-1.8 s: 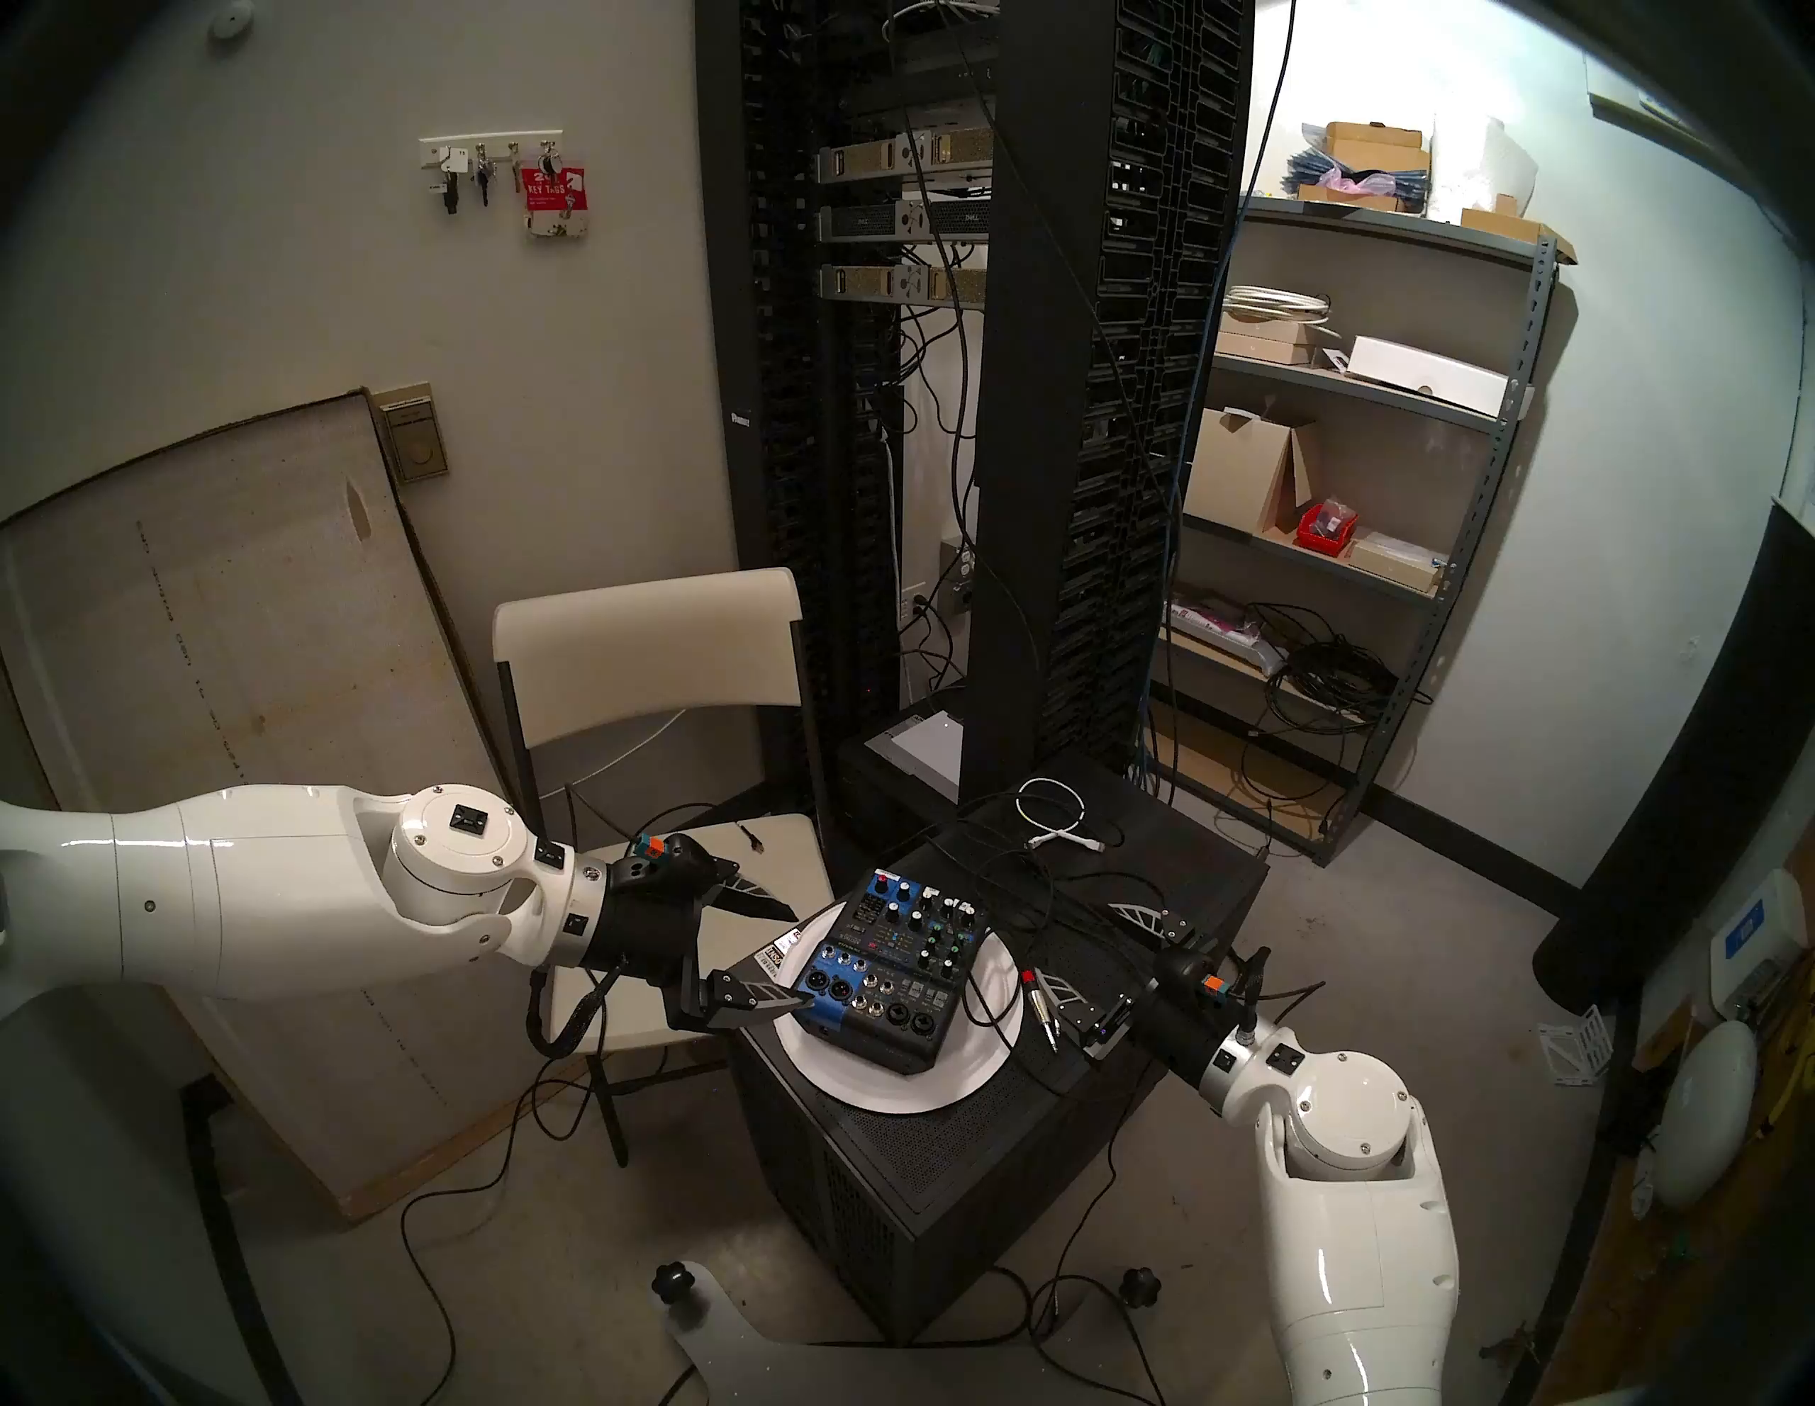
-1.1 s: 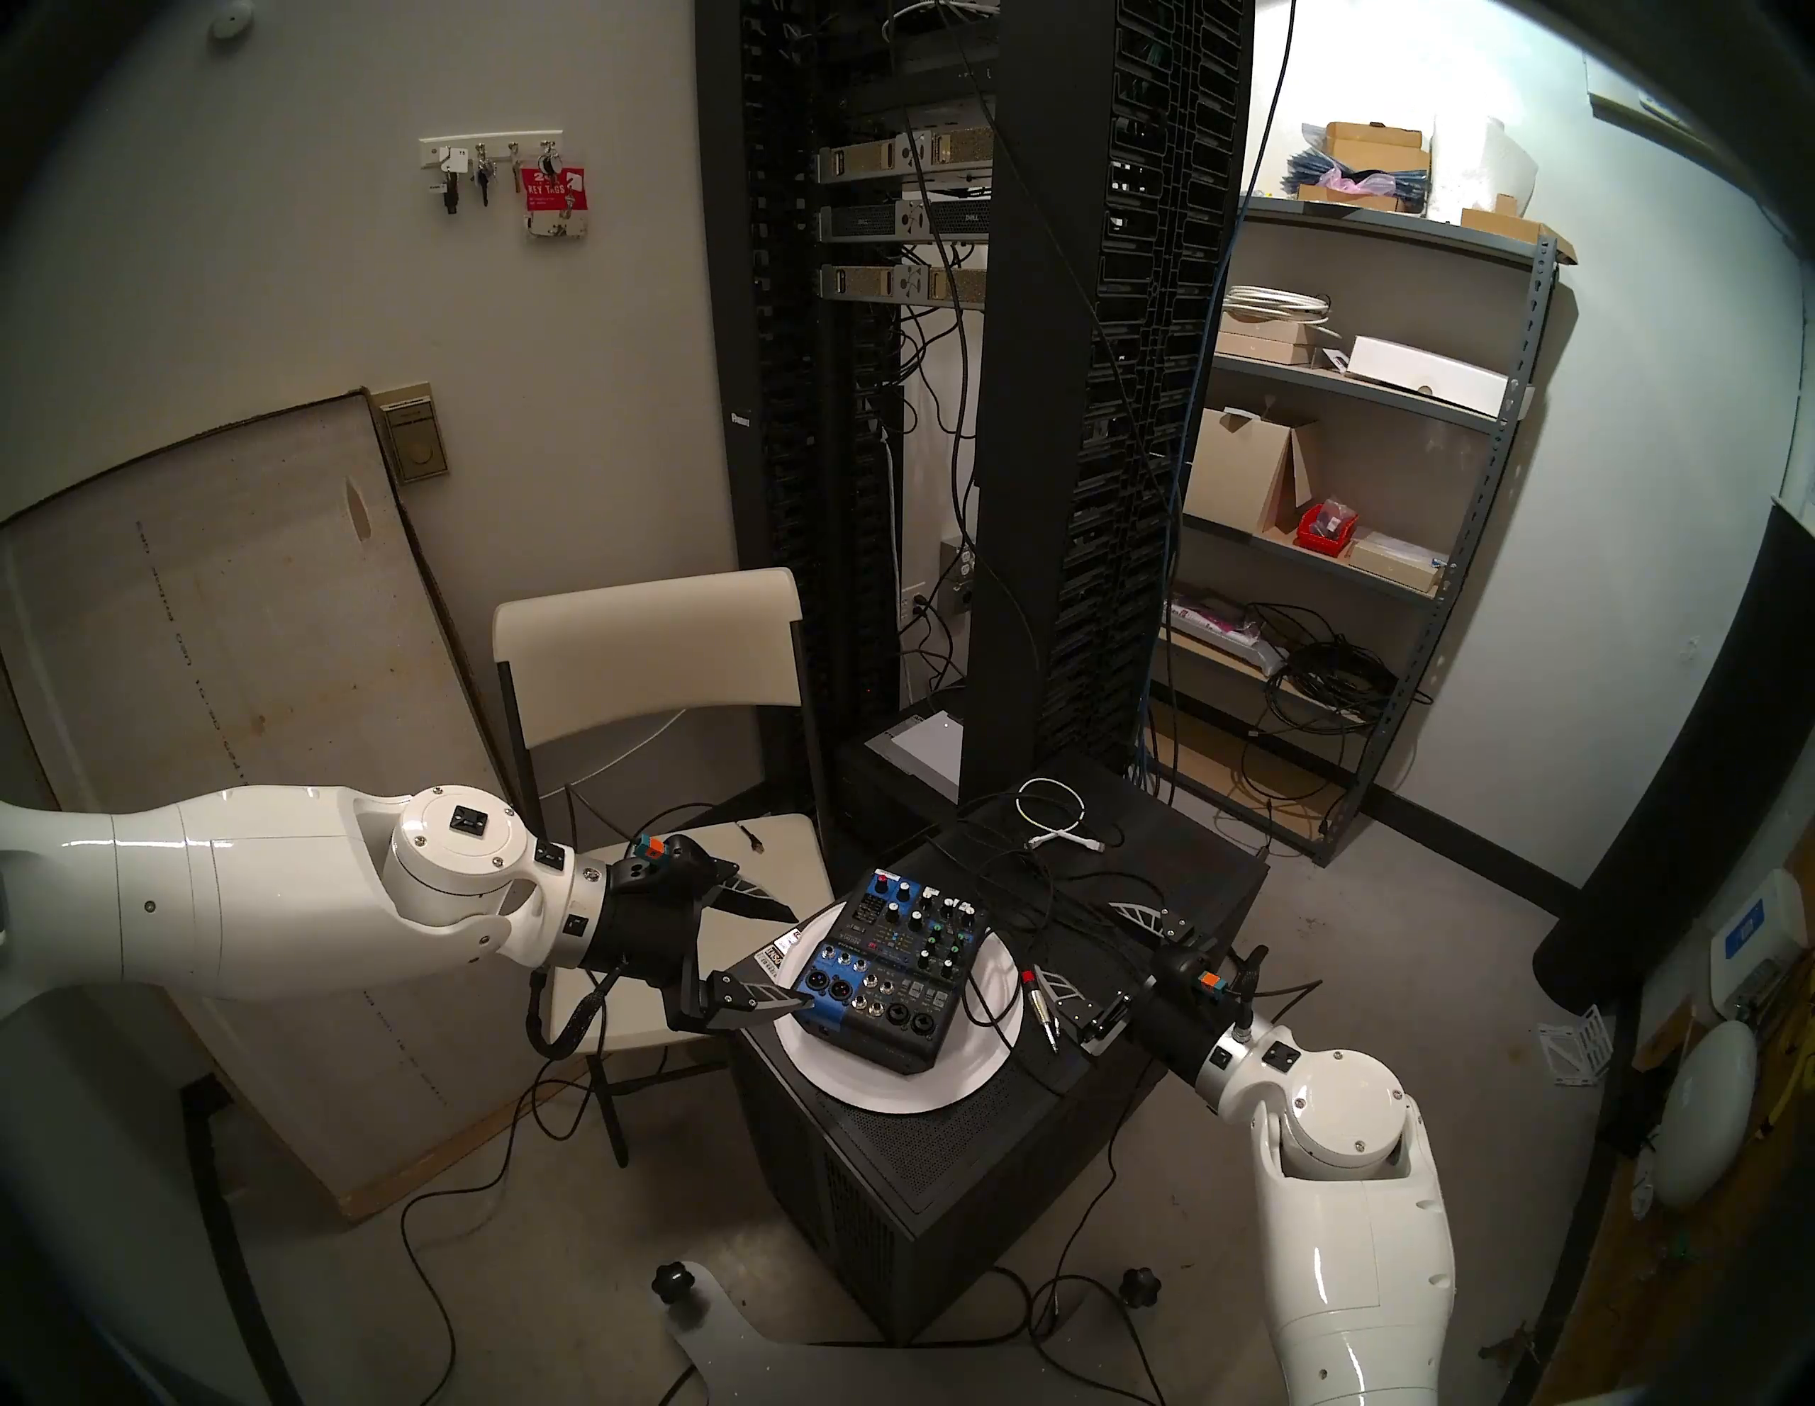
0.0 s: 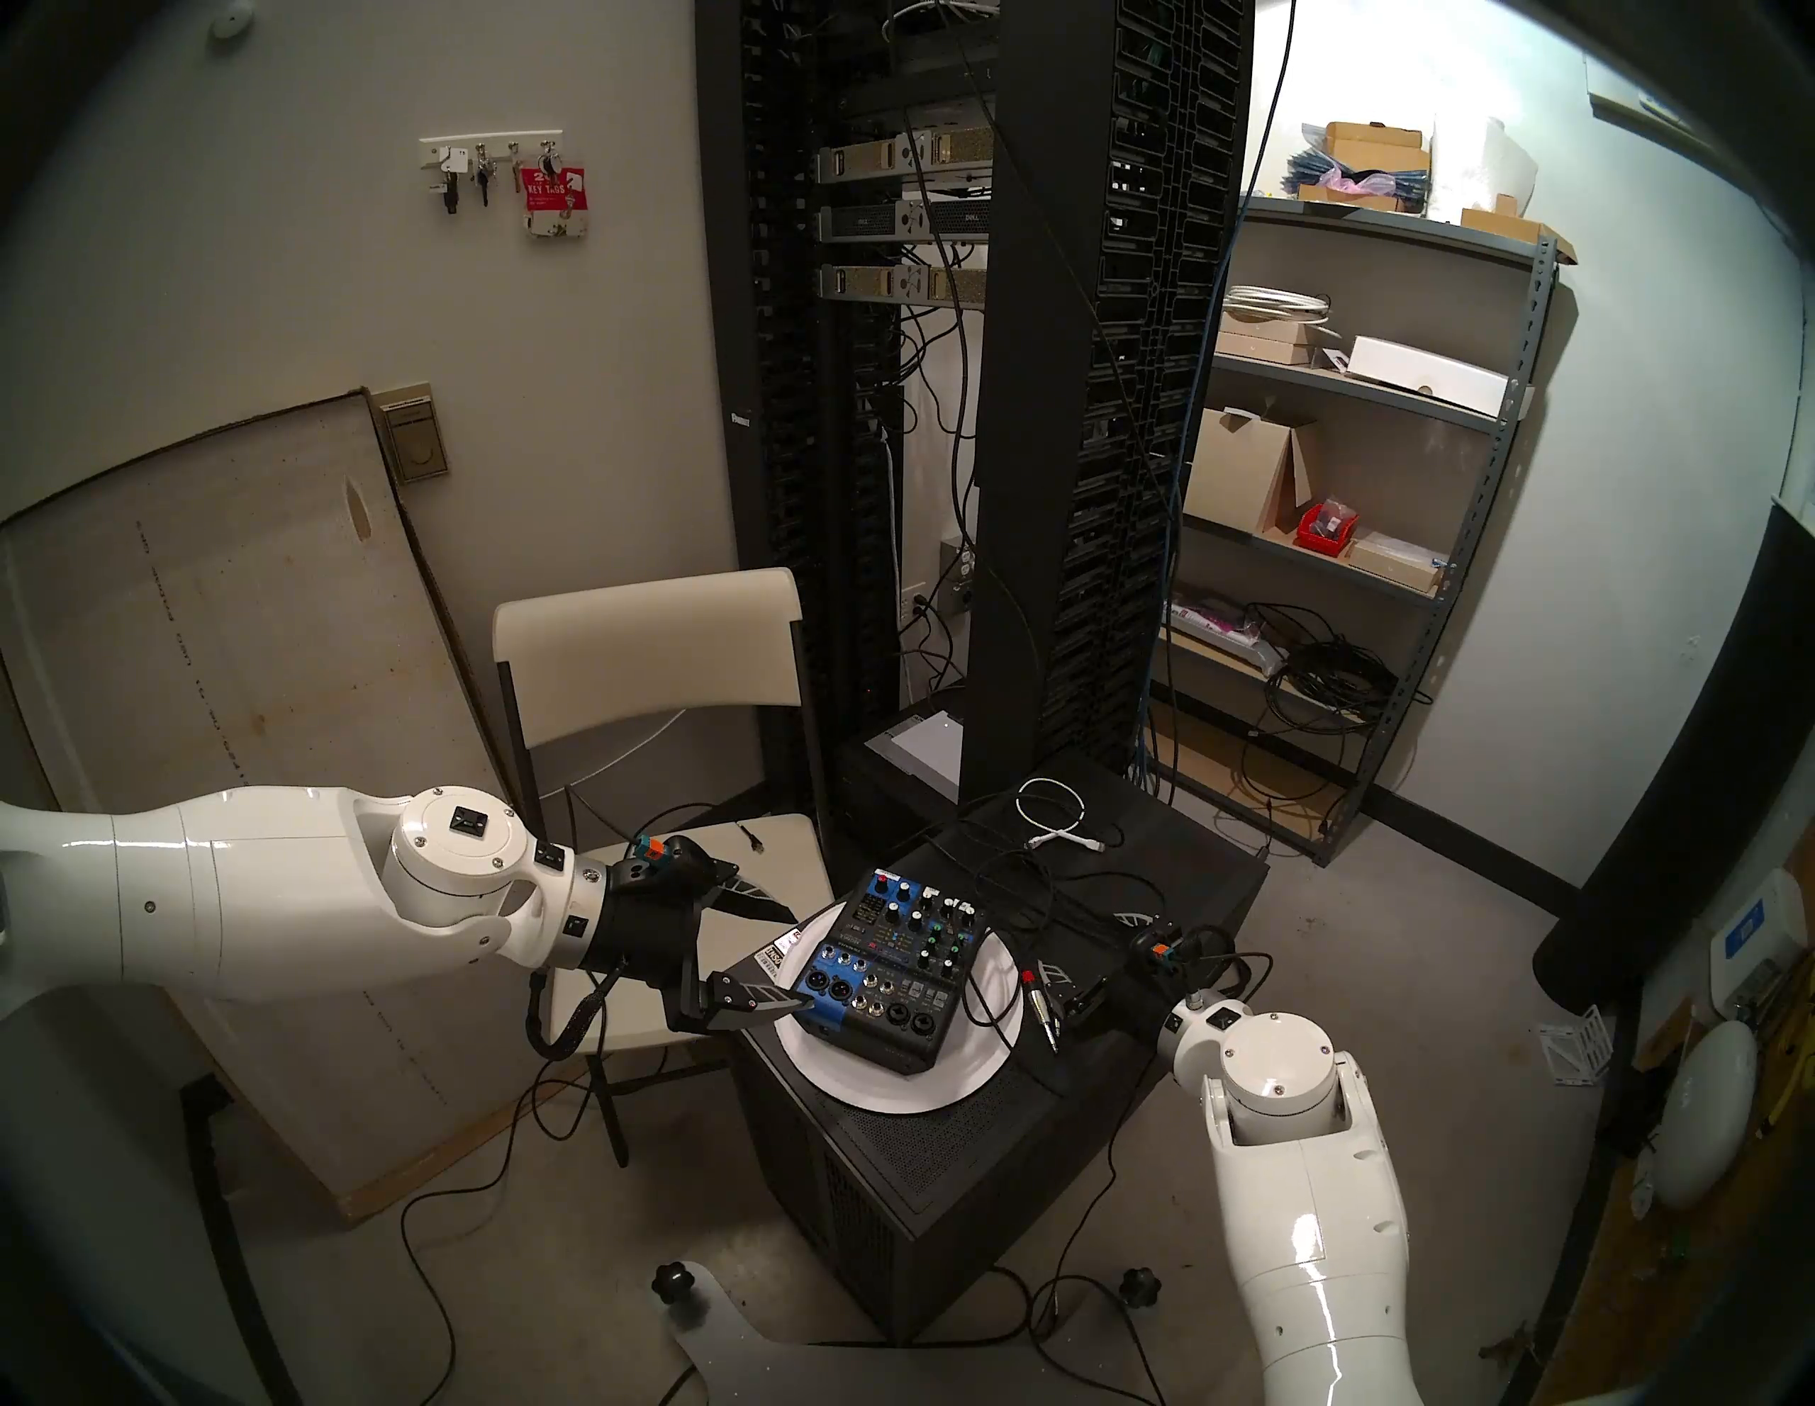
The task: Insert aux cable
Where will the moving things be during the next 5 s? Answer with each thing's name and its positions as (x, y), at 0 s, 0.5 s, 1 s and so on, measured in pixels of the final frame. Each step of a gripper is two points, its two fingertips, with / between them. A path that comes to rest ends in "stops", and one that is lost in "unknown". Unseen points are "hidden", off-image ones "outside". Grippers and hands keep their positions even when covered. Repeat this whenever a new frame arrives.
robot's left gripper: (791, 918)/(808, 992) (791, 918)/(808, 992) (791, 918)/(808, 993) (791, 918)/(808, 993) (791, 918)/(808, 993) (791, 919)/(808, 993) (791, 919)/(808, 993) (791, 919)/(808, 993) (797, 916)/(814, 990) (870, 884)/(887, 957) (904, 890)/(921, 957)
robot's right gripper: (1099, 916)/(1039, 953) (1102, 925)/(1043, 962) (1079, 946)/(1041, 973) (1060, 944)/(1039, 959) (1065, 942)/(1029, 968) (1062, 950)/(1034, 971) (1061, 941)/(1039, 956) (1071, 920)/(1067, 922) (1047, 879)/(1044, 882) (1016, 896)/(1013, 898) (995, 935)/(991, 938)

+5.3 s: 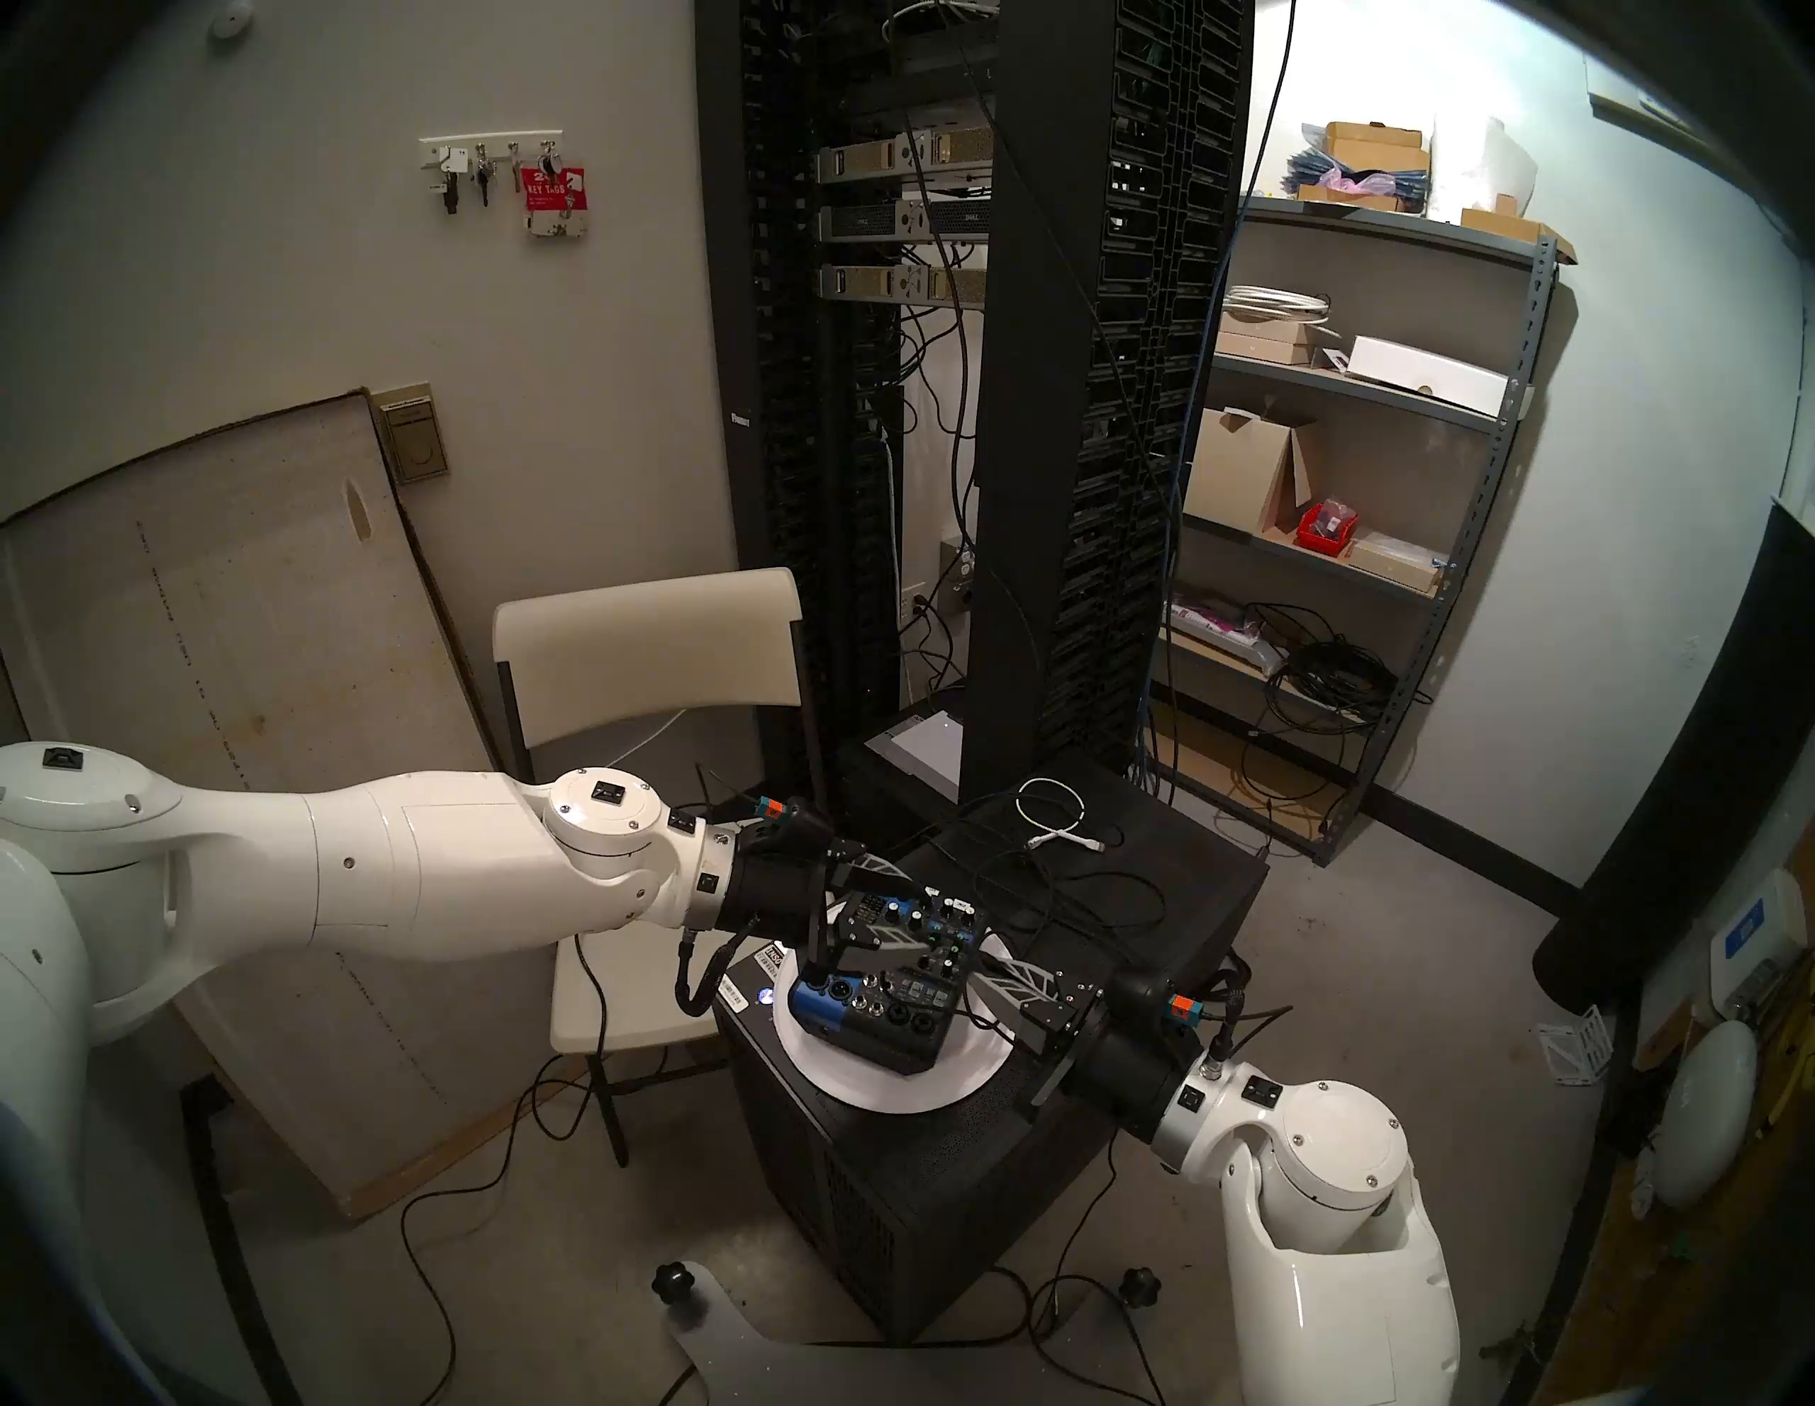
robot's left gripper: (921, 884)/(937, 950) (949, 892)/(956, 930) (960, 891)/(967, 936) (951, 891)/(959, 934) (944, 890)/(952, 931) (937, 890)/(946, 931) (889, 884)/(907, 942) (875, 881)/(893, 940) (911, 881)/(927, 942) stops
robot's right gripper: (976, 960)/(972, 963) (951, 978)/(947, 982) (929, 974)/(926, 977) (918, 971)/(915, 975) (899, 960)/(895, 963) (900, 937)/(897, 940) (931, 918)/(929, 920) (935, 921)/(932, 923) (920, 942)/(917, 943) (914, 943)/(912, 945) (905, 951)/(903, 953)

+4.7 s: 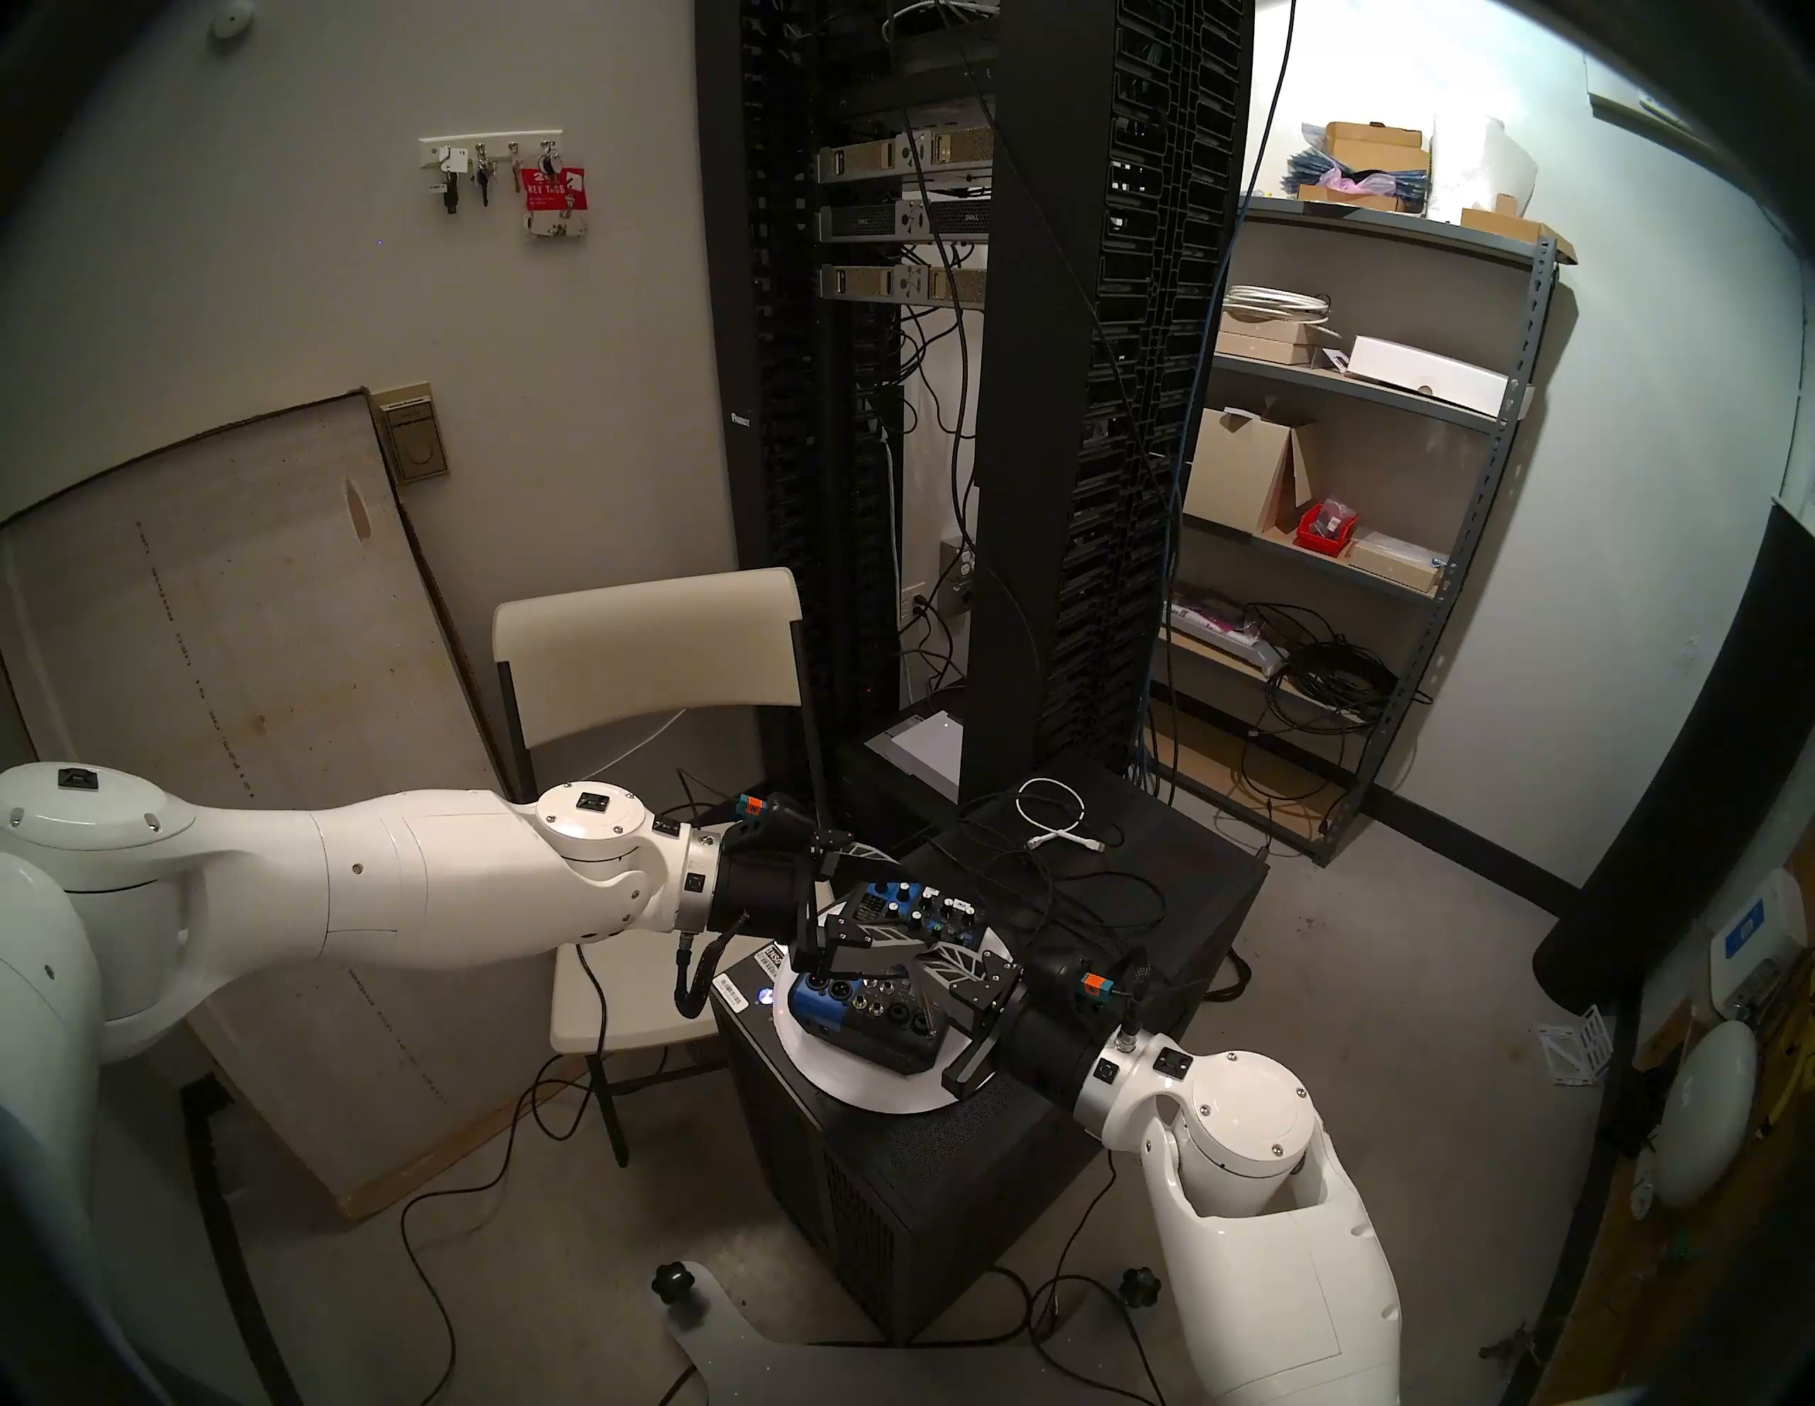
robot's left gripper: (913, 877)/(931, 936) (922, 879)/(937, 931) (934, 904)/(935, 910) (935, 902)/(936, 908) (933, 902)/(935, 908) (937, 902)/(938, 908) (941, 902)/(942, 908) (943, 903)/(944, 909) (944, 891)/(951, 929) (925, 891)/(940, 954) (929, 910)/(939, 958)

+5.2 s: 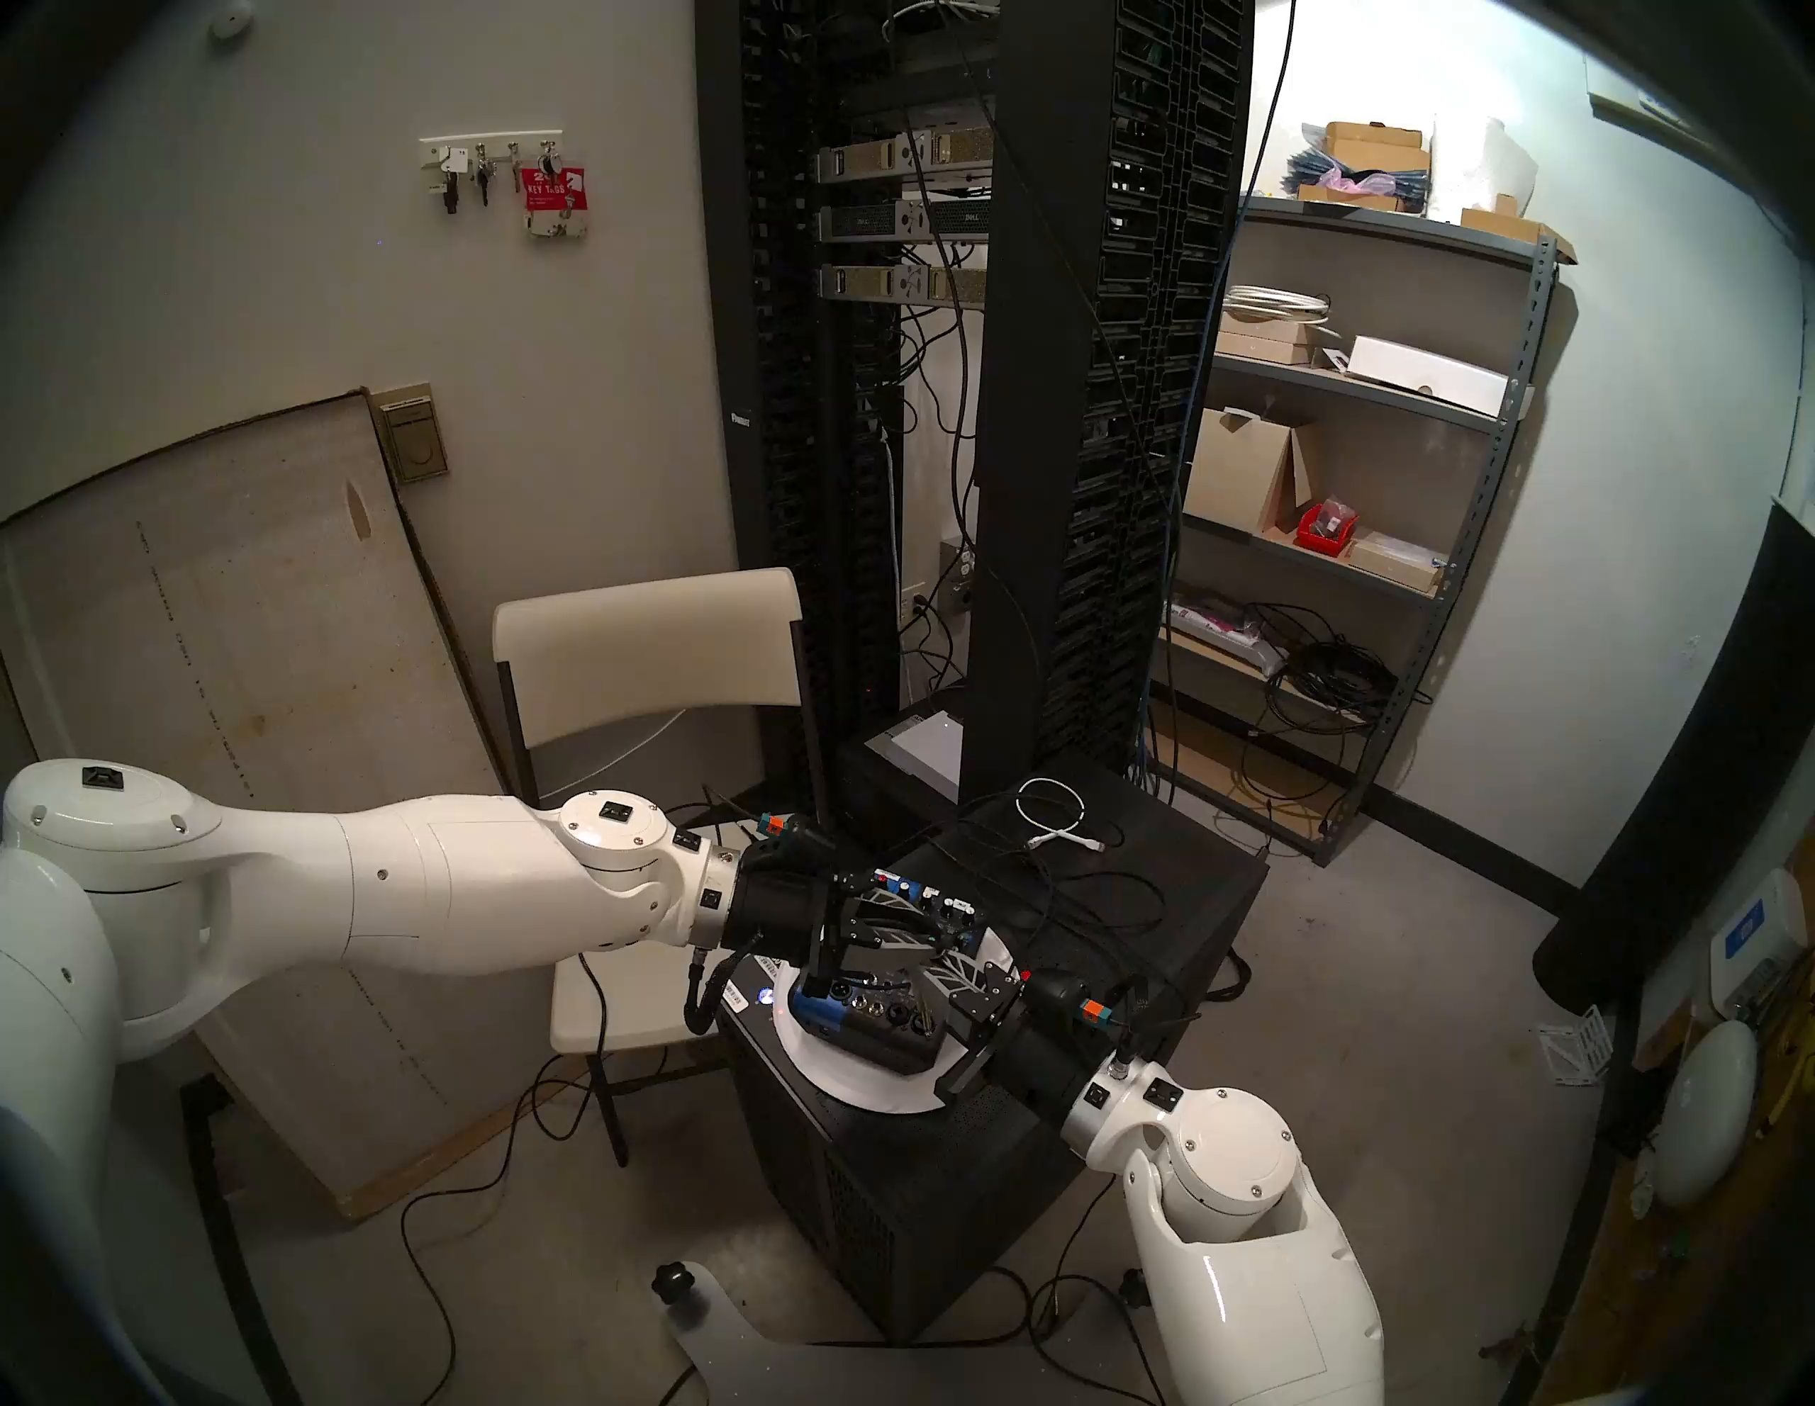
robot's left gripper: (932, 913)/(942, 960) (935, 928)/(938, 944) (930, 934)/(931, 941) (931, 931)/(933, 938) (935, 929)/(936, 935) (936, 935)/(937, 942) (936, 936)/(937, 943) (937, 936)/(938, 943) (946, 944)/(947, 952) stops

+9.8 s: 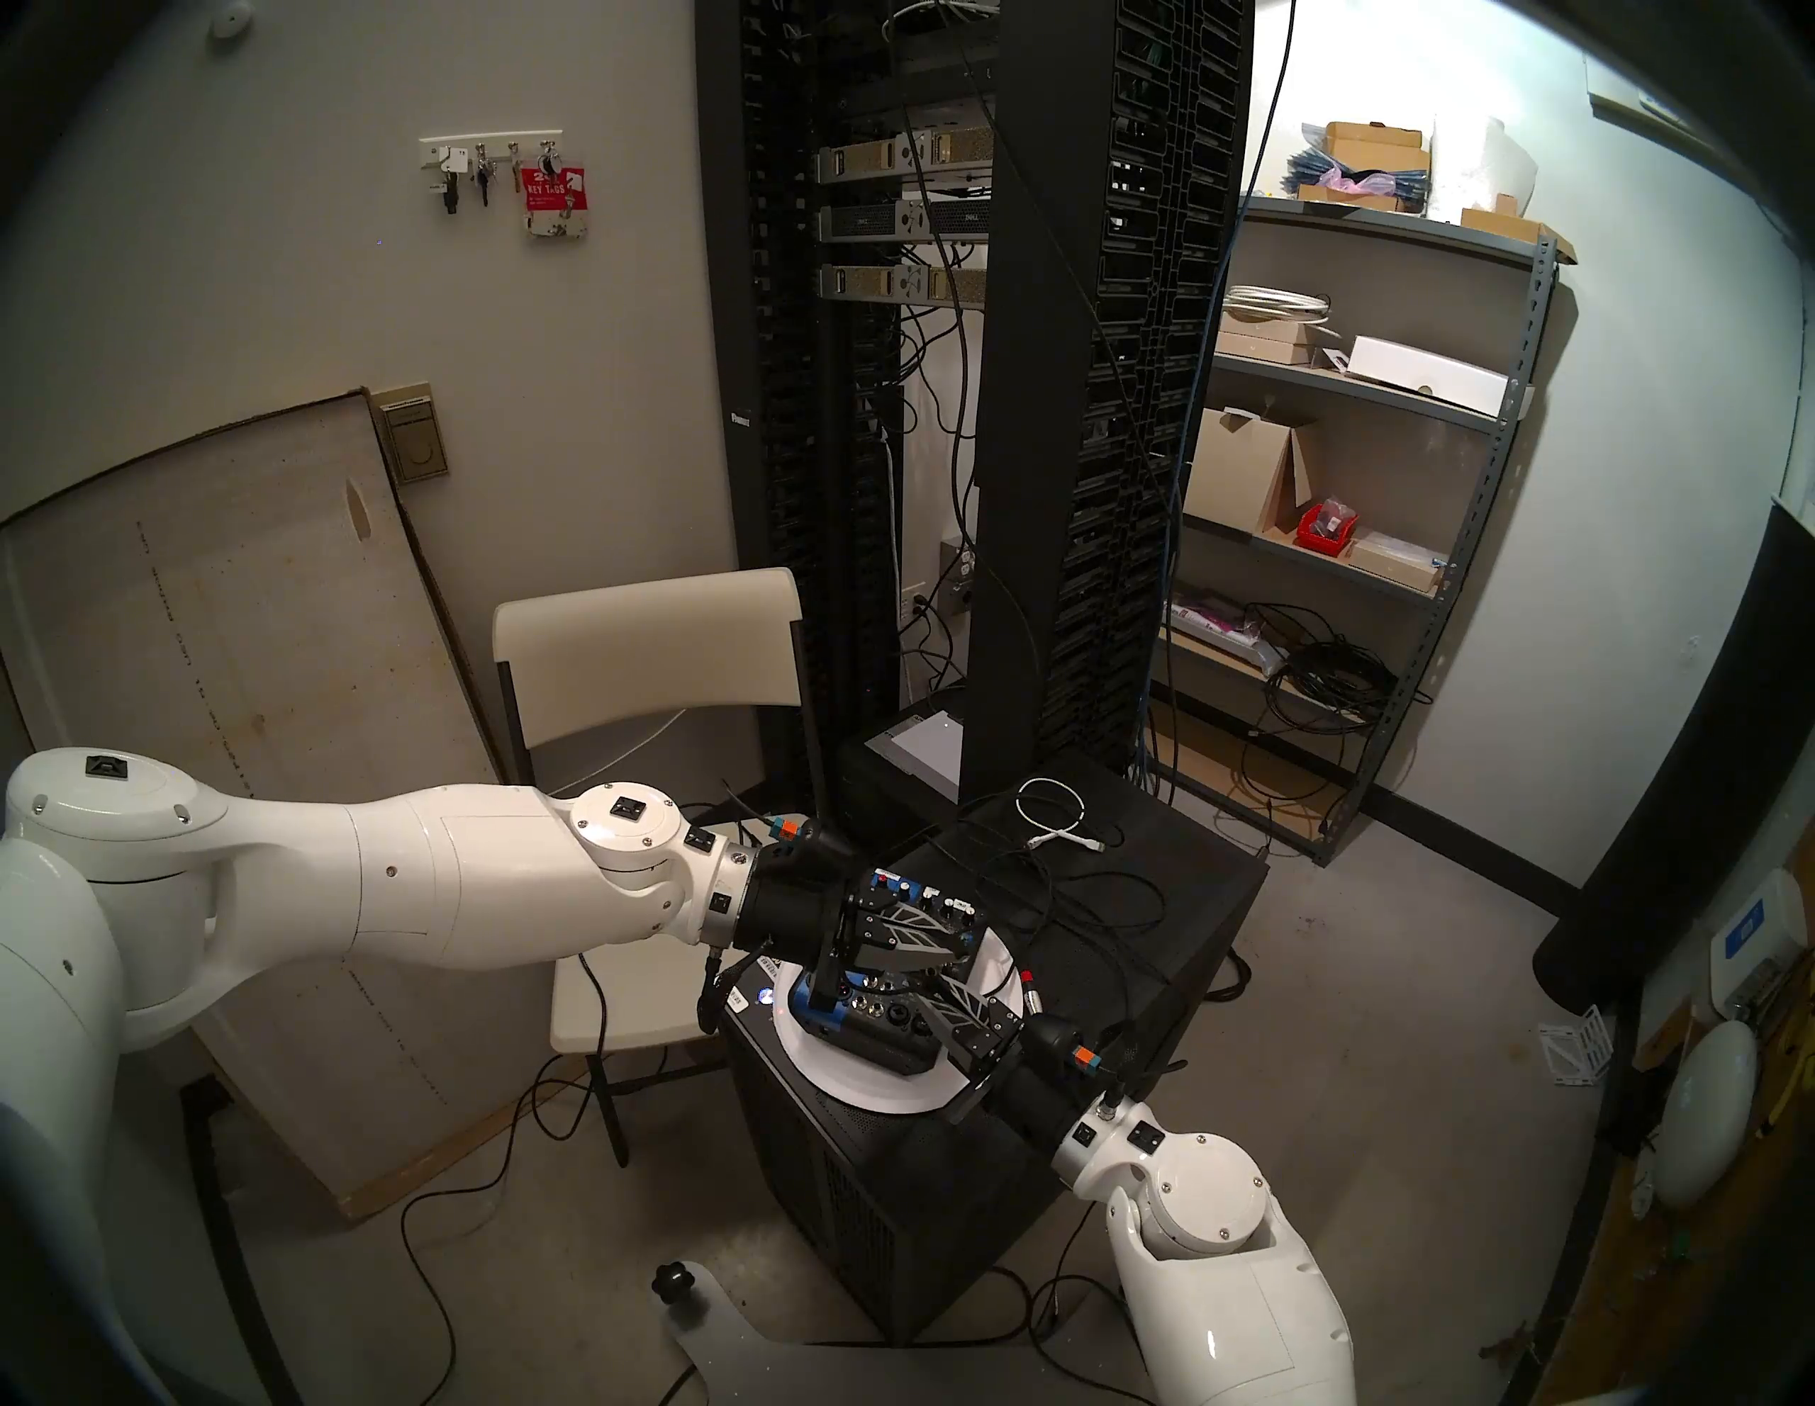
robot's left gripper: (960, 944)/(960, 951) (960, 950)/(960, 957) (954, 952)/(954, 959) (948, 960)/(948, 967) (948, 937)/(949, 944) (941, 901)/(943, 940) (914, 928)/(911, 1016) (901, 952)/(902, 1008) (860, 863)/(870, 946) (818, 795)/(835, 874) (802, 781)/(819, 858)

